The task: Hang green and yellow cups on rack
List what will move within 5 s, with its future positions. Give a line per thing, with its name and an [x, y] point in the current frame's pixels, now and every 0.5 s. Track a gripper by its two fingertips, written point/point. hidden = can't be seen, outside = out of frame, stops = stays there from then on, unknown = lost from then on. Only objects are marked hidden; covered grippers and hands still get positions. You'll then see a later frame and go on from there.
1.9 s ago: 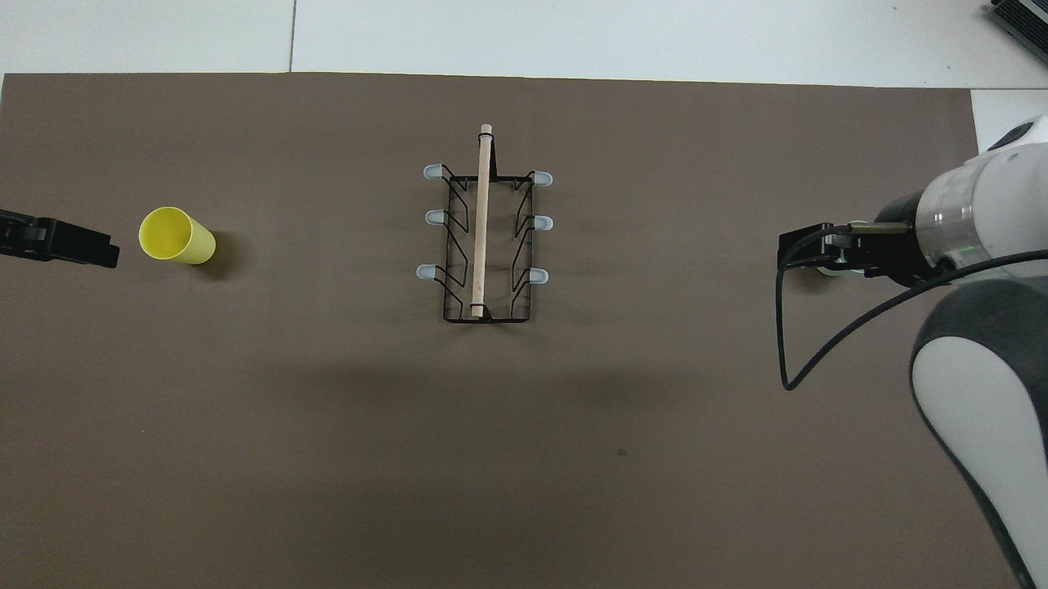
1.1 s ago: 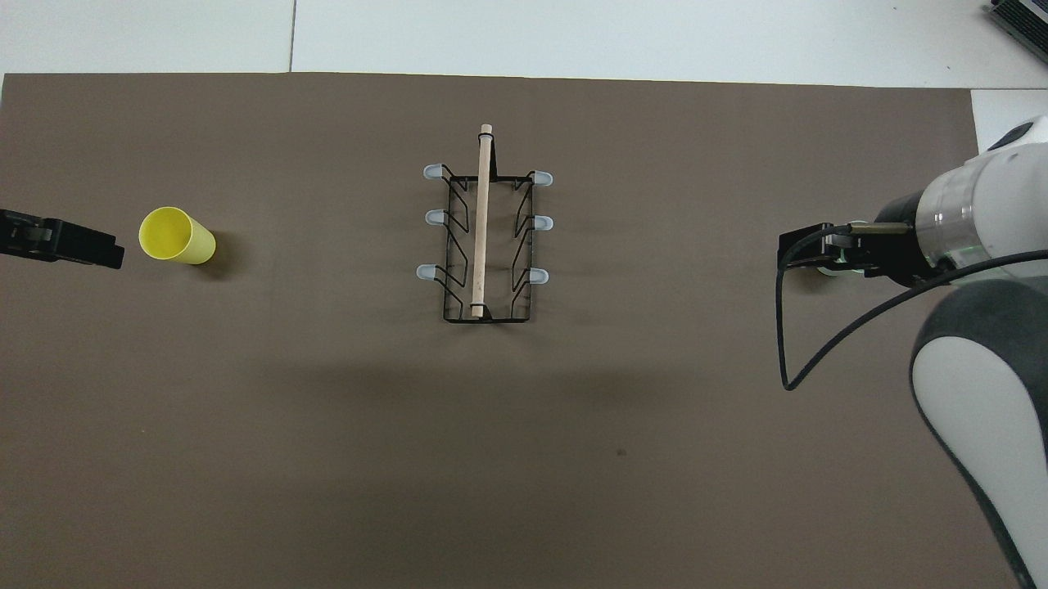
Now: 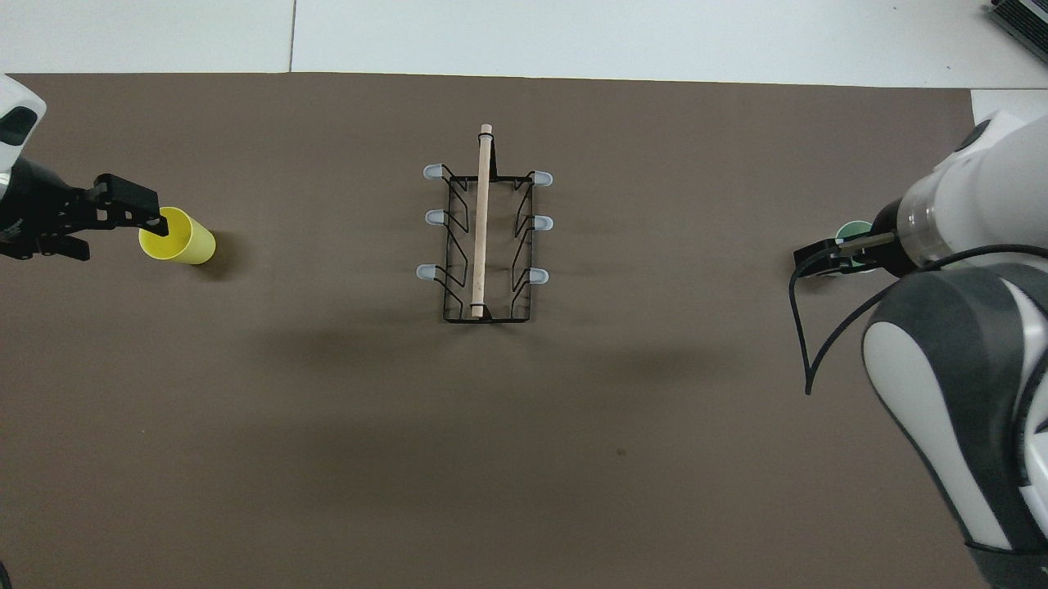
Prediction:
yellow cup: [175, 236] [175, 236] [175, 236] [175, 236] [175, 236] [175, 236] [175, 236] [179, 232] [183, 225] [199, 213] [195, 199]
robot's left gripper: [159, 227]/[85, 250] [127, 213]/[67, 253] [99, 188]/[60, 242] [92, 180]/[66, 236] [100, 181]/[93, 238] [129, 207]/[134, 262] [147, 213]/[159, 267] [178, 208]/[198, 259] [183, 200]/[204, 252] [201, 196]/[217, 235] [199, 190]/[212, 231]
robot's right gripper: [892, 257]/[810, 267] [891, 245]/[827, 291] [895, 233]/[872, 303] [843, 221]/[850, 290] [827, 232]/[835, 295] [802, 246]/[811, 303] [808, 247]/[820, 302] [811, 238]/[831, 290] [833, 228]/[854, 280] [843, 226]/[864, 277] [848, 227]/[869, 273]

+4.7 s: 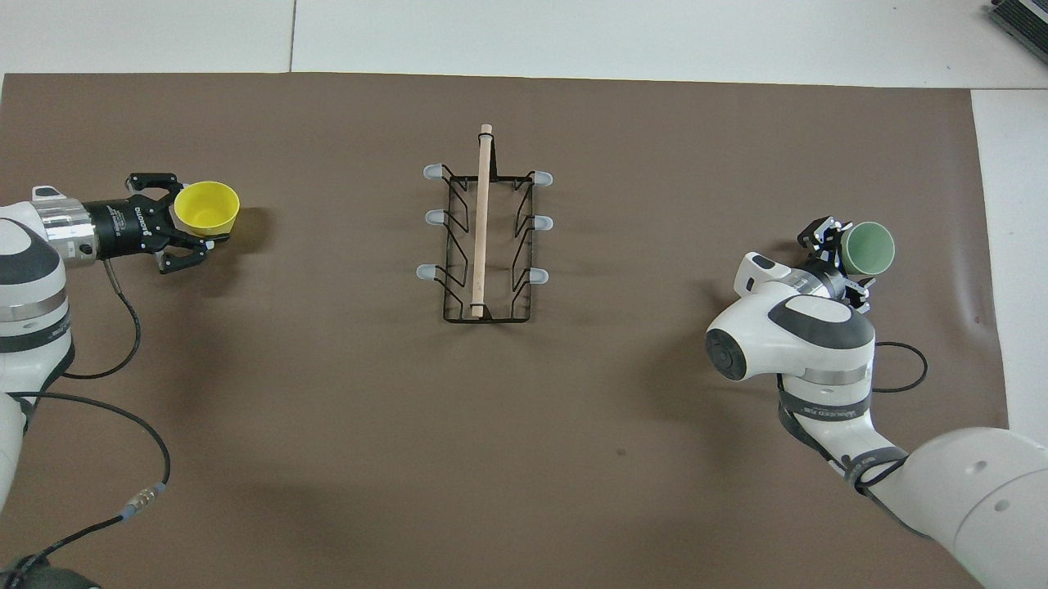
yellow cup: [206, 209] [188, 194] [169, 180] [160, 180] [186, 188] [236, 201] [344, 222] [386, 232] [416, 267] [427, 276] [431, 278]
green cup: [865, 250] [865, 254] [863, 257] [853, 261] [847, 262] hidden [707, 260] [667, 242] [692, 235] [719, 246] [718, 268]
robot's left gripper: [209, 194]/[224, 233] [184, 177]/[196, 221] [169, 157]/[172, 206] [154, 152]/[143, 201] [182, 151]/[155, 196] [266, 166]/[224, 199] [362, 189]/[319, 212] [414, 222]/[368, 239] [451, 260]/[405, 275] [460, 257]/[398, 278] [439, 180]/[375, 210]
robot's right gripper: [848, 226]/[869, 276] [852, 231]/[867, 266] [850, 235]/[860, 270] [843, 229]/[843, 268] [812, 236]/[804, 277] [765, 239]/[747, 282] [712, 243]/[686, 284] [666, 224]/[642, 269] [679, 216]/[663, 264] [706, 219]/[694, 274] [689, 242]/[676, 298]

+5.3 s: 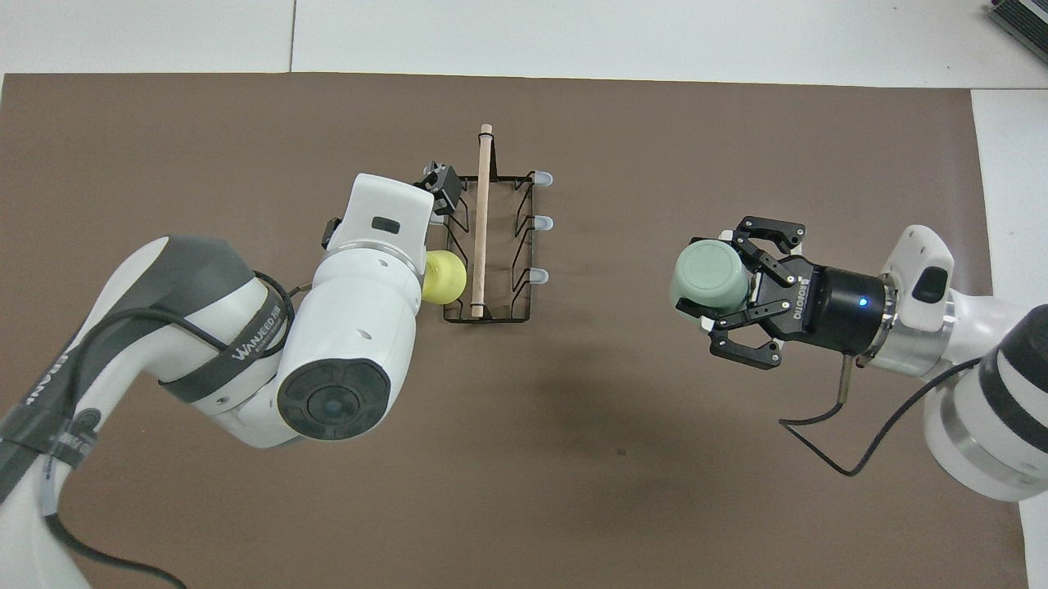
green cup: [712, 276] [587, 279] [564, 278] [546, 269] [539, 267] [536, 281] stops
robot's left gripper: [403, 152]/[339, 183] [335, 150]/[265, 169] [274, 198]/[197, 200] [180, 244]/[98, 235] [130, 270]/[46, 256] [104, 276]/[19, 264] [107, 279]/[22, 267] [105, 282]/[20, 270] [111, 277]/[27, 271] stops
robot's right gripper: [667, 244]/[653, 298] [566, 243]/[542, 292] [553, 248]/[530, 293] [533, 239]/[510, 282] [528, 237]/[506, 278] [525, 255]/[504, 294] [529, 252]/[504, 299] [534, 235]/[502, 293] [552, 195]/[518, 264] [640, 181]/[627, 259] [691, 241]/[695, 316]

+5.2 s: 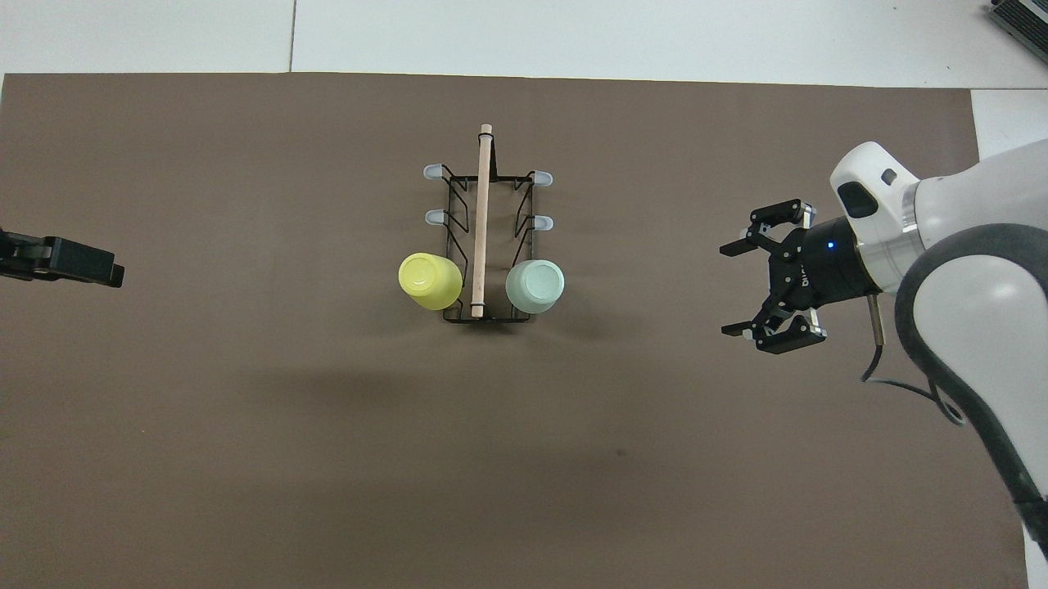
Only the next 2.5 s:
robot's right gripper: [724, 255]/[726, 327] [830, 239]/[799, 298] [868, 206]/[822, 260] [897, 242]/[834, 273] [941, 265]/[865, 280] [935, 274]/[856, 276]

